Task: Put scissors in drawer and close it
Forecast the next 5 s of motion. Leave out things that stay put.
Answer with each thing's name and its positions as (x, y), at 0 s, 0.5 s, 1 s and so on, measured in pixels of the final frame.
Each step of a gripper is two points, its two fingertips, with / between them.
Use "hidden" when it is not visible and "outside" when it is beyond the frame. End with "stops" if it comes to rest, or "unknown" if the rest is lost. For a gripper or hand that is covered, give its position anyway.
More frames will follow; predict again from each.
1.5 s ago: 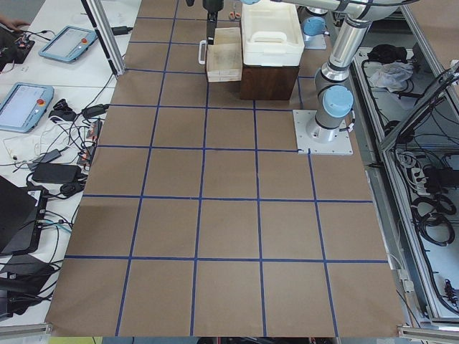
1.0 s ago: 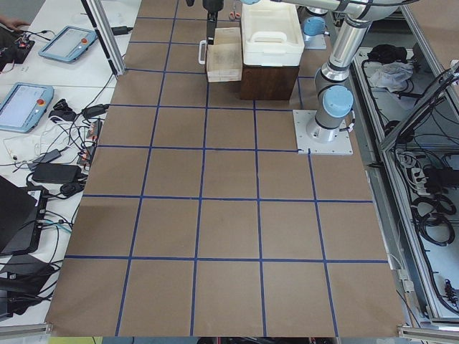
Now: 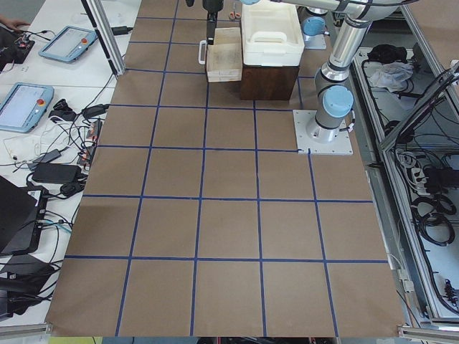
robot's right gripper: outside outside outside outside outside (245, 6)/(233, 3) (245, 7)/(232, 5) (244, 9)/(231, 7) (242, 11)/(229, 10) stops

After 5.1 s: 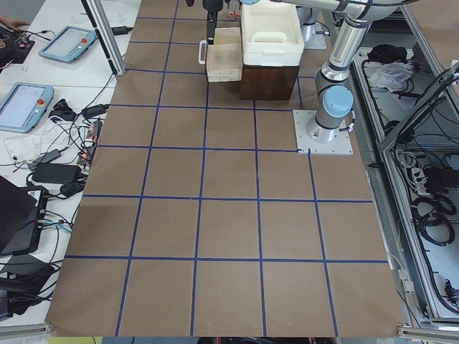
robot's right gripper: (240, 9)/(229, 8) (239, 10)/(229, 9) (240, 11)/(230, 10) (240, 11)/(231, 10) (238, 10)/(231, 10) (238, 11)/(232, 11) (238, 11)/(232, 11) (238, 11)/(233, 11) (237, 9)/(233, 8) outside outside

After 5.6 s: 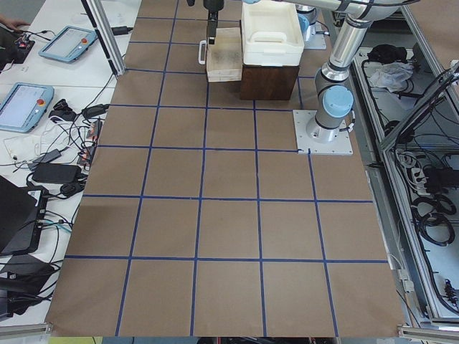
orange-handled scissors: hidden hidden (221, 8) (222, 23) (224, 35) (224, 43) (225, 50) (227, 54) (228, 59) stops
robot's right gripper: outside outside (224, 4)/(218, 3) (225, 21)/(219, 21) (226, 35)/(220, 35) (227, 43)/(221, 42) (228, 47)/(222, 46) (229, 48)/(223, 48) (233, 49)/(222, 48) (230, 48)/(218, 46) (224, 38)/(210, 31)

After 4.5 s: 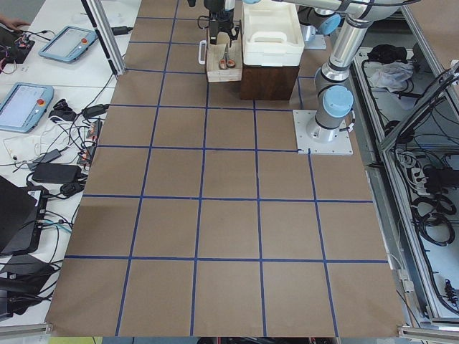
robot's left gripper: (213, 44)/(213, 30) (212, 47)/(213, 33) (204, 45)/(206, 31) (191, 43)/(193, 29) (178, 44)/(182, 29) (175, 46)/(179, 32) (174, 55)/(178, 42) (181, 67)/(184, 55) (187, 69)/(189, 57) (195, 68)/(197, 56) (197, 67)/(199, 54)
robot's right gripper: (230, 48)/(217, 45) (224, 37)/(210, 30) (224, 21)/(212, 11) (229, 14)/(223, 4) (228, 10)/(225, 1) outside outside outside stops

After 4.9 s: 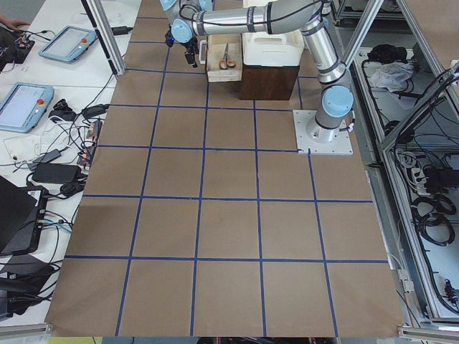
orange-handled scissors: (227, 59) (230, 59) (233, 59) (238, 59) (241, 59) hidden hidden hidden hidden hidden hidden
wooden drawer with white handle: (224, 54) (227, 54) (231, 54) (236, 54) (240, 54) (243, 54) (246, 54) (248, 54) (251, 54) (254, 54) (256, 54)
robot's left gripper: (196, 67)/(198, 54) (199, 65)/(201, 53) (203, 66)/(204, 53) (206, 65)/(207, 53) (214, 65)/(215, 53) (220, 66)/(220, 54) (224, 66)/(223, 54) (228, 66)/(227, 55) (232, 66)/(231, 54) (237, 66)/(236, 55) (240, 66)/(238, 55)

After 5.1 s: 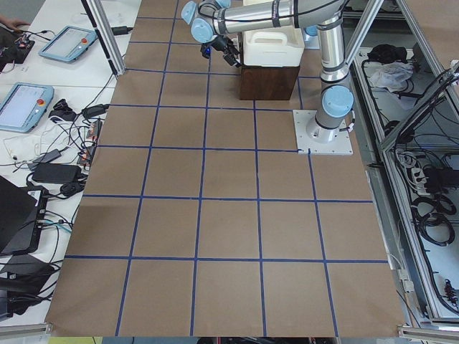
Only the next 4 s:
robot's left gripper: (240, 66)/(239, 55) (242, 65)/(240, 54) (240, 64)/(238, 53) (229, 61)/(227, 48) (211, 57)/(209, 43) (214, 51)/(213, 37) (214, 48)/(214, 34) stops

